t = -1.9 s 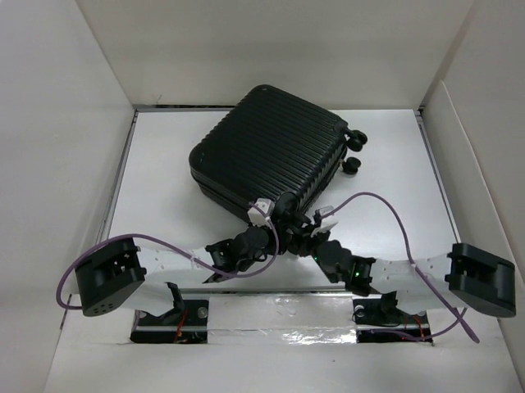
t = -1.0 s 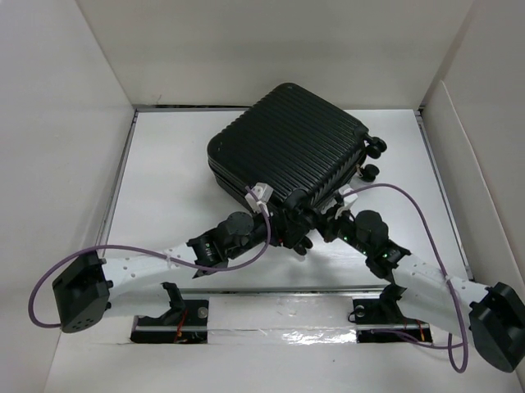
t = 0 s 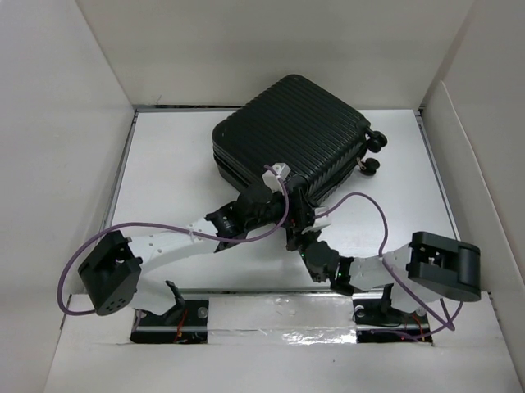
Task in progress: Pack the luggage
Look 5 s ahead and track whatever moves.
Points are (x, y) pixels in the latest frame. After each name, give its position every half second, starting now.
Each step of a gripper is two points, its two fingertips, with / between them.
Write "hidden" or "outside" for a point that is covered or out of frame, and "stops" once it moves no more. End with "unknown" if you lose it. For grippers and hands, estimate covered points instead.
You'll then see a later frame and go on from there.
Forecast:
black ribbed suitcase: (293, 147) (293, 145) (294, 145) (294, 145) (291, 147) (284, 155) (265, 159) stops
robot's left gripper: (299, 210)/(320, 215) (294, 206)/(317, 211) (181, 104)/(199, 89) (202, 132)/(219, 120) (214, 126)/(231, 116) (201, 170)/(216, 156) (197, 173)/(210, 160) (195, 172)/(209, 160) (172, 172)/(182, 161) (181, 205)/(189, 196) (190, 208)/(198, 199)
robot's right gripper: (283, 221)/(283, 221) (270, 227)/(283, 224) (293, 231)/(293, 231) (353, 172)/(353, 172) (344, 167)/(345, 167) (341, 161)/(342, 161) (320, 151)/(325, 151) (326, 140)/(342, 135) (315, 219)/(317, 217) (318, 213)/(328, 206) (314, 211)/(314, 211)

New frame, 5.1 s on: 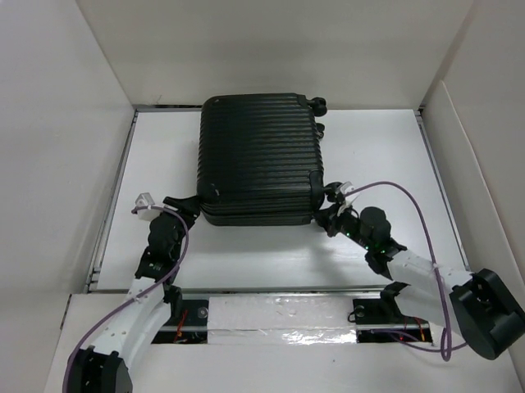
black ribbed suitcase: (262, 160) (270, 162) (277, 163) (278, 163) (281, 163) (281, 162) (280, 161) (281, 168) (275, 178) stops
robot's left gripper: (189, 207)/(197, 197) (195, 203)/(203, 195) (205, 203)/(212, 197) (204, 202)/(215, 194) (190, 181)/(202, 170) (200, 182)/(213, 172) (208, 187)/(221, 180) (243, 214)/(257, 213) (235, 206)/(250, 205) (239, 234)/(242, 234) (248, 243)/(256, 243)
robot's right gripper: (311, 213)/(311, 213) (293, 225)/(293, 225) (228, 227)/(228, 227) (222, 243)/(230, 232) (305, 176)/(305, 176) (354, 137)/(354, 137) (326, 131)/(327, 131) (312, 114)/(314, 113) (300, 102)/(316, 96) (346, 142)/(346, 142) (324, 229)/(327, 226)

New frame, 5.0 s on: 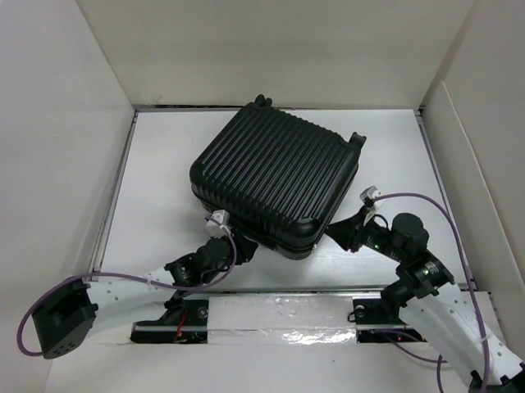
black ribbed suitcase: (275, 178) (281, 172) (284, 162) (284, 162) (284, 162) (284, 162) (284, 162) (283, 162) (292, 159) (294, 155) (291, 153)
robot's left gripper: (248, 243)/(256, 243) (262, 235)/(270, 236) (263, 217)/(272, 216) (257, 212)/(270, 209) (254, 215)/(265, 212) (254, 217)/(266, 213) (258, 221)/(270, 219) (270, 220)/(284, 218) (278, 218)/(293, 217) (277, 214)/(291, 213) (216, 183)/(234, 175)
robot's right gripper: (324, 230)/(327, 226) (333, 223)/(334, 223) (334, 217)/(337, 216) (336, 209)/(336, 209) (326, 233)/(333, 231) (327, 227)/(338, 224) (329, 223)/(332, 222) (326, 226)/(326, 226) (312, 237)/(312, 237) (287, 220)/(287, 220) (280, 217)/(280, 217)

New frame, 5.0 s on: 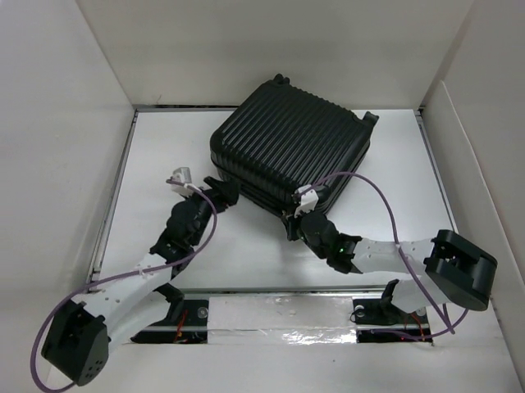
black ribbed suitcase: (291, 153) (290, 153) (290, 153) (290, 153) (272, 158) (263, 157) (261, 157) (261, 157) (260, 156) (264, 156) (279, 159)
robot's left gripper: (220, 186)/(238, 179) (183, 133)/(196, 116) (199, 131)/(214, 116) (200, 149)/(214, 135) (185, 187)/(198, 172) (187, 202)/(200, 190) (174, 196)/(180, 188) (186, 206)/(191, 200) (195, 204)/(201, 199) (201, 202)/(206, 199) (228, 205)/(233, 202)
robot's right gripper: (280, 217)/(280, 217) (287, 212)/(293, 208) (366, 180)/(366, 180) (346, 177)/(346, 177) (332, 155)/(332, 155) (326, 122)/(341, 121) (321, 188)/(321, 188) (315, 208)/(323, 205) (309, 196)/(315, 194) (317, 196)/(317, 196) (259, 233)/(259, 233)

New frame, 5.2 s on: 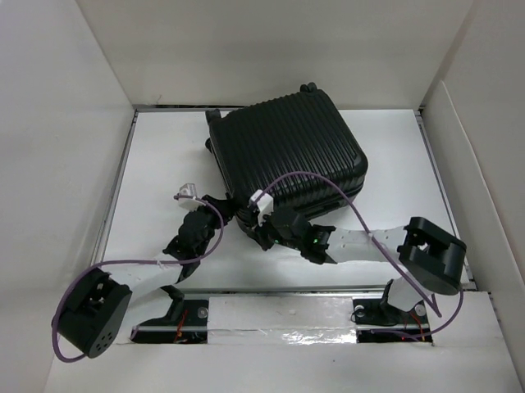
black ribbed suitcase: (286, 160) (304, 170) (308, 171) (309, 172) (300, 168) (272, 161) (261, 159) (265, 163) (263, 163) (257, 165) (257, 163)
robot's left gripper: (229, 203)/(235, 200) (213, 185)/(234, 172) (222, 136)/(243, 120) (230, 128)/(244, 114) (230, 125)/(236, 117) (191, 165)/(195, 157) (174, 181)/(178, 172) (186, 182)/(191, 175) (186, 186)/(190, 177) (178, 170)/(184, 165) (253, 188)/(255, 188)
robot's right gripper: (246, 234)/(246, 234) (265, 242)/(265, 242) (274, 249)/(274, 249) (274, 249)/(274, 249) (280, 246)/(280, 246) (314, 216)/(314, 216) (304, 220)/(304, 220) (322, 217)/(322, 217) (318, 219)/(318, 219) (314, 220)/(314, 220) (316, 214)/(316, 214)

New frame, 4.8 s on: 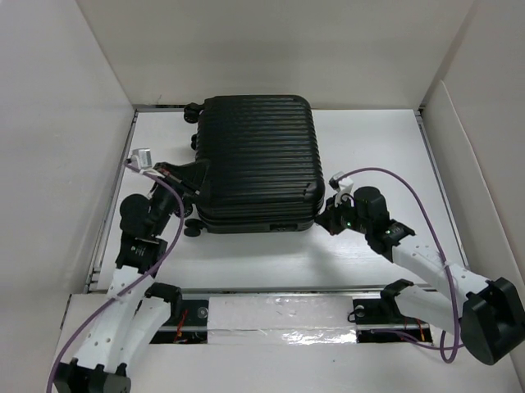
black ribbed suitcase: (257, 165) (258, 160) (259, 159) (272, 153) (288, 154) (291, 153) (293, 150) (293, 148) (292, 146) (296, 152) (298, 153)
robot's left gripper: (208, 159)/(210, 159) (264, 238)/(278, 242) (271, 229)/(286, 231) (281, 221)/(295, 221) (248, 209)/(263, 205) (259, 220)/(277, 220) (269, 215)/(288, 216) (280, 216)/(298, 218) (297, 218)/(304, 219) (257, 198)/(279, 196) (195, 163)/(213, 146)
robot's right gripper: (314, 218)/(314, 218) (317, 212)/(317, 212) (316, 214)/(316, 214) (308, 221)/(308, 221) (327, 223)/(327, 223) (327, 223)/(327, 223) (353, 211)/(353, 211) (318, 221)/(318, 221) (297, 218)/(297, 218) (303, 223)/(303, 223) (301, 225)/(301, 225)

